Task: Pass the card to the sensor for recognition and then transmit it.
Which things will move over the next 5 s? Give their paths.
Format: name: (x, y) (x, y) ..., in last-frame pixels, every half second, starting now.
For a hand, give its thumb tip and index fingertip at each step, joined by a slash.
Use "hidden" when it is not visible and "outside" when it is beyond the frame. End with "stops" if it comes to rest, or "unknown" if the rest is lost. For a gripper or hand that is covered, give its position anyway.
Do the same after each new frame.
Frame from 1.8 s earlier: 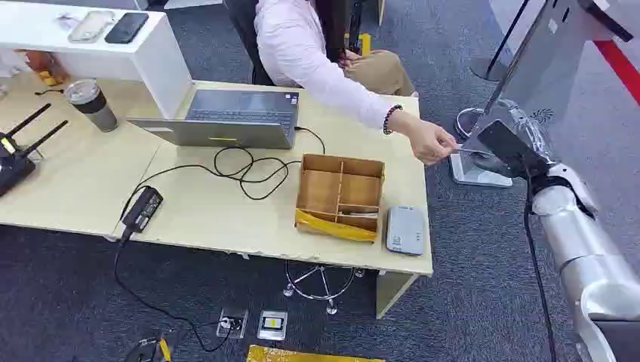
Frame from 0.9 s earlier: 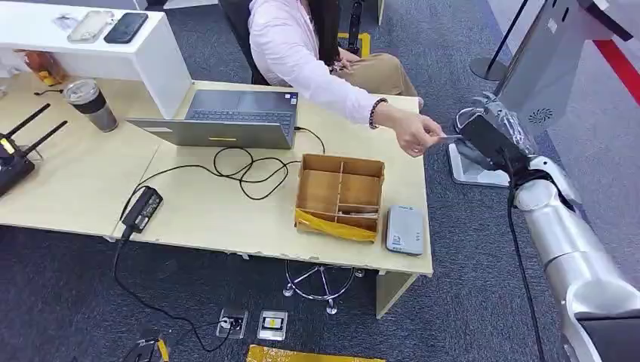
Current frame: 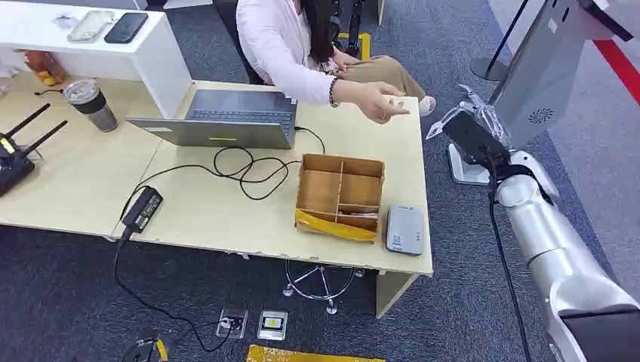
white ID card: (438, 128) (439, 142) (438, 160) (434, 181) (419, 206) (401, 223) (401, 229) (410, 219) (414, 222) (416, 229) (423, 225)
robot hand: (447, 129)/(446, 120) (448, 143)/(447, 133) (446, 159)/(446, 150) (440, 180)/(440, 171) (426, 204)/(425, 195) (410, 220)/(409, 211) (410, 225)/(408, 216) (418, 217)/(417, 208) (422, 220)/(421, 212) (425, 227)/(425, 219) (430, 222)/(430, 213)
human hand on the left: (403, 94)/(409, 112) (313, 92)/(315, 104) (258, 90)/(255, 98) (255, 87)/(248, 96) (257, 87)/(249, 95) (260, 86)/(251, 93) (259, 85)/(250, 92) (257, 84)/(250, 92) (296, 72)/(295, 81) (345, 70)/(356, 81) (364, 88)/(373, 102)
human hand on the right: (358, 61)/(347, 70) (355, 74)/(353, 82) (352, 83)/(356, 91) (351, 84)/(355, 92) (348, 76)/(353, 85) outside outside outside outside (322, 30)/(324, 46) (331, 34)/(333, 48)

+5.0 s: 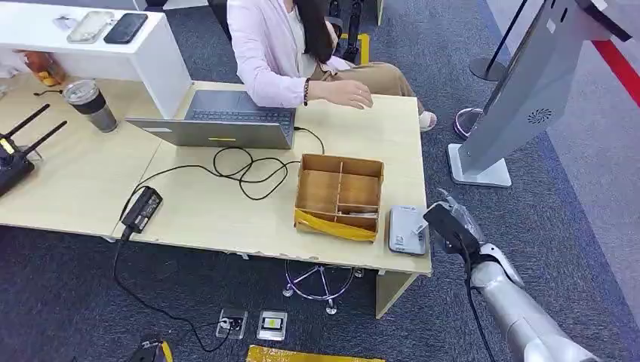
white ID card: (423, 225) (441, 165) (419, 147) (402, 134) (395, 134) (369, 126) (343, 118) (322, 111) stops
robot hand: (430, 222)/(430, 213) (447, 163)/(447, 153) (427, 144)/(427, 134) (412, 131)/(411, 117) (418, 142)/(417, 111) (436, 169)/(440, 128) (454, 196)/(462, 144) (457, 225)/(468, 163) (405, 257)/(413, 189) (366, 254)/(375, 192) (359, 247)/(366, 188)
human hand on the left: (364, 88)/(373, 102) (376, 118)/(380, 134) (384, 125)/(389, 140) (391, 132)/(395, 145) (378, 133)/(377, 141) (322, 113)/(320, 122) (266, 93)/(264, 102) (220, 77)/(217, 87) stops
human hand on the right: (331, 34)/(333, 48) outside outside (335, 49)/(333, 62) (331, 52)/(329, 64) (322, 43)/(317, 53) (313, 34)/(305, 43) (309, 32)/(298, 39) (321, 55)/(315, 62) (334, 61)/(335, 69) (361, 55)/(378, 53)

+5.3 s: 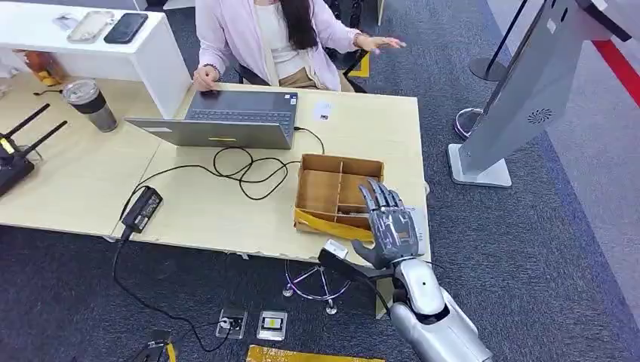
robot hand: (355, 243)/(361, 185) (362, 235)/(368, 180) (360, 236)/(367, 181) (358, 236)/(364, 183) (357, 236)/(362, 185) (356, 235)/(359, 187) (355, 232)/(356, 189) (355, 231)/(355, 184) (355, 236)/(358, 183) (358, 222)/(356, 201) (360, 217)/(359, 206)
human hand on the right: (378, 52)/(404, 44) (348, 45)/(375, 38) (307, 24)/(303, 29) outside outside outside outside outside outside (368, 1)/(386, 2) (324, 53)/(329, 63)

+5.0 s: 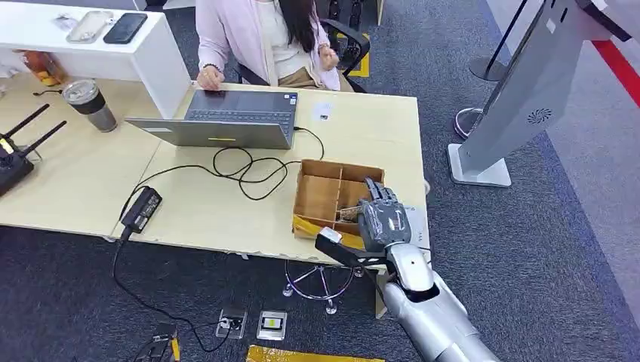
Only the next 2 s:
brown patterned card: (353, 213) (353, 205) (359, 182) (365, 158) (371, 135)
robot hand: (360, 217)/(359, 206) (362, 204)/(361, 193) (368, 180)/(367, 169) (375, 156)/(372, 146) (381, 132)/(378, 122)
human hand on the left: (221, 78)/(218, 88) (222, 73)/(223, 81) (267, 95)/(268, 103) (312, 118)/(313, 126) (357, 140)/(358, 148)
human hand on the right: (324, 53)/(329, 63) (318, 78)/(321, 87) (329, 73)/(330, 82) (340, 69)/(338, 77) (351, 64)/(347, 72)

